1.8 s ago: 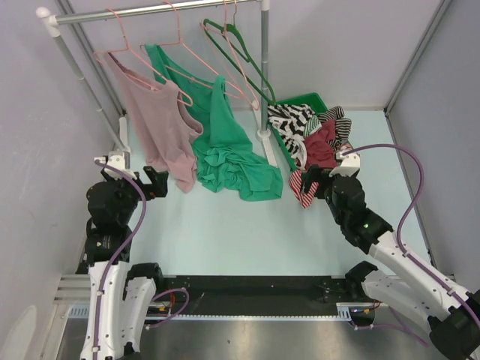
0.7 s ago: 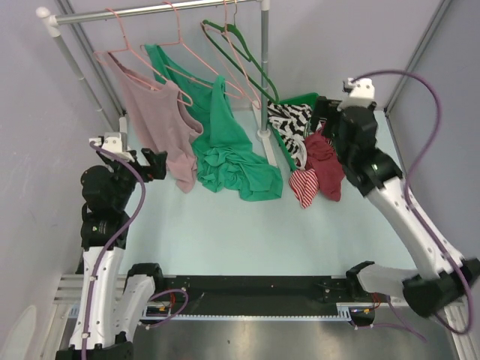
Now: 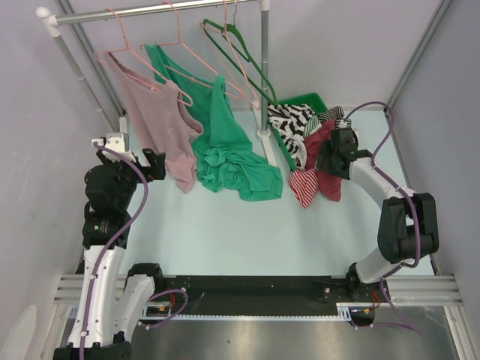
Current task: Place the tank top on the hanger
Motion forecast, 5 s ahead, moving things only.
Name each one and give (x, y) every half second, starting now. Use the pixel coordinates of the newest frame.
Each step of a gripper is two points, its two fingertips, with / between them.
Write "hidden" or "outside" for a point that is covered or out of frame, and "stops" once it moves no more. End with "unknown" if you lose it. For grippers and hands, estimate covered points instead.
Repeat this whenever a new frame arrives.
dark red tank top: (324, 159) (326, 155) (328, 142) (315, 141) (282, 157) (234, 192) (251, 220) (275, 236) stops
robot's left gripper: (134, 153)/(163, 153) (133, 153)/(162, 152) (134, 154)/(162, 153) (134, 155)/(163, 154) (134, 155)/(163, 154) (133, 156)/(162, 155) (133, 157)/(162, 155) (141, 157)/(169, 157) (193, 168)/(217, 181) (200, 176)/(222, 192) (196, 175)/(219, 190)
robot's right gripper: (319, 168)/(338, 174) (323, 173)/(326, 173) (341, 118)/(341, 118) (333, 68)/(333, 68) (293, 106)/(293, 106) (210, 157)/(210, 157) (274, 166)/(291, 163) (277, 199)/(299, 197) (272, 199)/(295, 196) (256, 130)/(276, 120) (229, 92)/(246, 85)

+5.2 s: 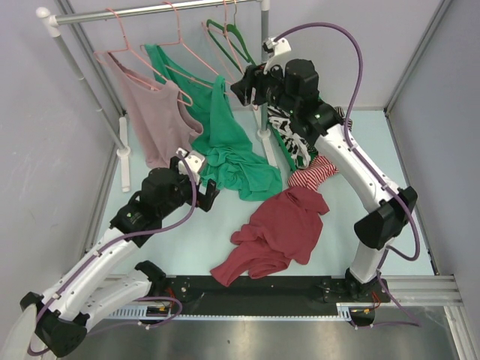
dark red tank top: (275, 236) (275, 236) (275, 236) (275, 236) (275, 236) (275, 236) (275, 236) (275, 236) (275, 236) (275, 233) (278, 219)
pink wire hanger: (230, 57) (229, 54) (228, 55) (229, 56) (227, 53) (218, 56) (237, 71) (282, 110) (314, 141) (320, 149) (327, 157)
green hanger: (239, 52) (239, 52) (238, 52) (239, 52) (239, 52) (238, 52) (238, 52) (236, 50) (236, 50) (249, 53) (241, 50)
robot's left gripper: (195, 175)/(219, 189) (194, 174)/(218, 189) (194, 174)/(217, 189) (193, 174)/(217, 188) (193, 174)/(217, 188) (193, 174)/(217, 188) (192, 174)/(216, 188) (197, 178)/(220, 192) (253, 215)/(269, 235) (274, 235)/(274, 235) (266, 189)/(279, 197)
robot's right gripper: (232, 87)/(248, 81) (231, 81)/(247, 75) (234, 81)/(249, 76) (244, 77)/(244, 77) (241, 73)/(241, 73) (235, 79)/(235, 79) (255, 102)/(255, 102) (314, 134)/(314, 134) (321, 175)/(321, 175) (331, 176)/(331, 176) (336, 181)/(336, 181)

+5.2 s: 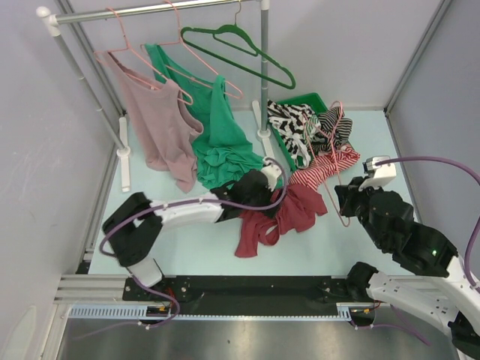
dark red tank top: (279, 214) (279, 214) (279, 212) (280, 209) (248, 206) (245, 207) (245, 207) (244, 207) (243, 207) (243, 209) (243, 214)
pink wire hanger: (330, 160) (328, 164) (327, 166) (328, 167) (318, 174) (276, 201) (265, 203) (260, 200) (256, 198) (251, 200) (245, 205)
robot's left gripper: (261, 193)/(280, 207) (237, 229)/(255, 238) (240, 243)/(253, 248) (245, 207)/(245, 207) (221, 161)/(221, 161) (201, 169)/(201, 169) (203, 170)/(203, 170) (212, 174)/(212, 174) (224, 165)/(224, 165) (206, 159)/(215, 168) (197, 167)/(212, 188)
robot's right gripper: (337, 186)/(337, 186) (334, 190)/(334, 190) (334, 191)/(334, 191) (337, 192)/(337, 192) (334, 197)/(334, 197) (304, 220)/(304, 220) (294, 222)/(294, 222) (290, 216)/(290, 216) (281, 213)/(281, 213) (282, 219)/(282, 218) (280, 222)/(280, 222)

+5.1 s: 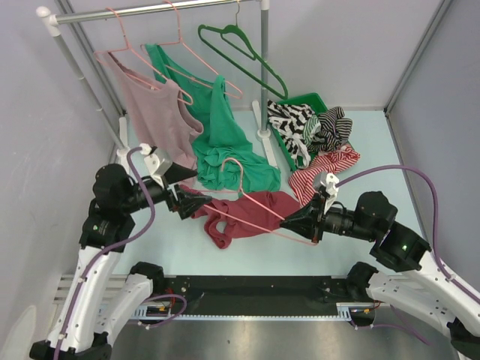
pink wire hanger: (245, 205) (246, 202) (245, 201) (241, 205) (239, 207) (240, 202) (237, 192) (231, 183) (227, 181) (224, 181) (227, 184)
robot's left gripper: (198, 173)/(211, 196) (195, 174)/(205, 196) (203, 184)/(209, 207) (218, 196)/(220, 217) (221, 208)/(221, 209) (221, 210)/(221, 210) (219, 199)/(219, 199) (215, 192)/(215, 192) (211, 189)/(211, 189) stops
robot's right gripper: (280, 221)/(280, 221) (283, 215)/(283, 215) (283, 214)/(283, 214) (282, 212)/(282, 212) (281, 211)/(281, 211) (281, 201)/(287, 193) (287, 190)/(306, 176) (266, 212)/(284, 198) (229, 253)/(244, 241) (217, 255)/(231, 246) (230, 241)/(230, 241)

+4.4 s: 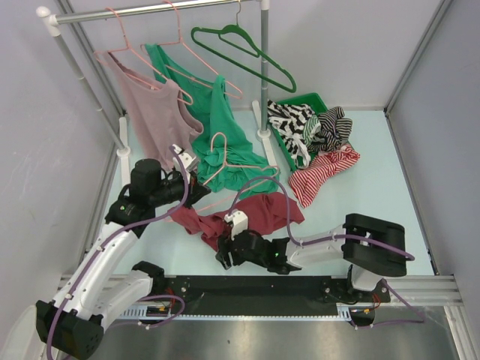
dark red tank top: (240, 220) (245, 217) (250, 213) (254, 210) (257, 207) (258, 207) (258, 206) (258, 207) (256, 211) (254, 215) (250, 220)
pink wire hanger: (223, 180) (227, 183) (230, 186) (233, 189) (236, 191) (236, 191) (237, 191) (238, 192) (240, 196) (242, 202) (242, 207)
robot's left gripper: (210, 189)/(210, 189) (210, 190)/(210, 190) (212, 193)/(212, 193) (218, 198)/(218, 198) (219, 200)/(219, 200) (219, 199)/(219, 199) (220, 200)/(220, 200) (220, 200)/(220, 200) (221, 201)/(221, 201) (224, 210)/(224, 210) (222, 213)/(222, 213)
robot's right gripper: (217, 255)/(231, 246) (228, 242)/(228, 242) (286, 200)/(286, 200) (310, 185)/(310, 185) (315, 175)/(315, 175) (319, 181)/(319, 181) (317, 180)/(317, 180) (295, 173)/(295, 173) (275, 174)/(276, 173) (278, 171)/(298, 163) (278, 207)/(287, 186)

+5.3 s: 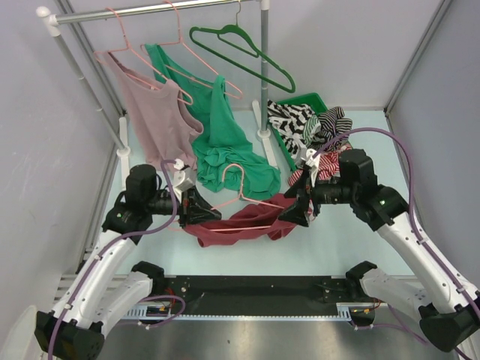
dark red tank top: (247, 223) (244, 226) (244, 230) (240, 224) (229, 207) (212, 187) (192, 166) (184, 161) (178, 160) (176, 160) (174, 160)
pink wire hanger: (241, 211) (240, 211) (237, 212) (244, 199) (232, 177) (206, 152) (180, 126) (168, 119) (157, 118) (153, 119) (150, 121)
robot's left gripper: (221, 216)/(221, 216) (218, 215)/(218, 215) (217, 206)/(218, 217) (195, 173)/(212, 194) (127, 170)/(155, 165) (116, 177)/(144, 168) (116, 177)/(143, 168) (146, 150)/(164, 147) (175, 141)/(184, 137) (175, 137)/(182, 133) (172, 135)/(178, 130)
robot's right gripper: (278, 216)/(284, 196) (276, 223)/(276, 218) (274, 221)/(274, 220) (274, 216)/(274, 215) (275, 206)/(275, 206) (249, 183)/(249, 182) (206, 145)/(207, 145) (191, 139)/(192, 138) (179, 141)/(180, 140) (178, 139)/(179, 139) (173, 145)/(174, 145)

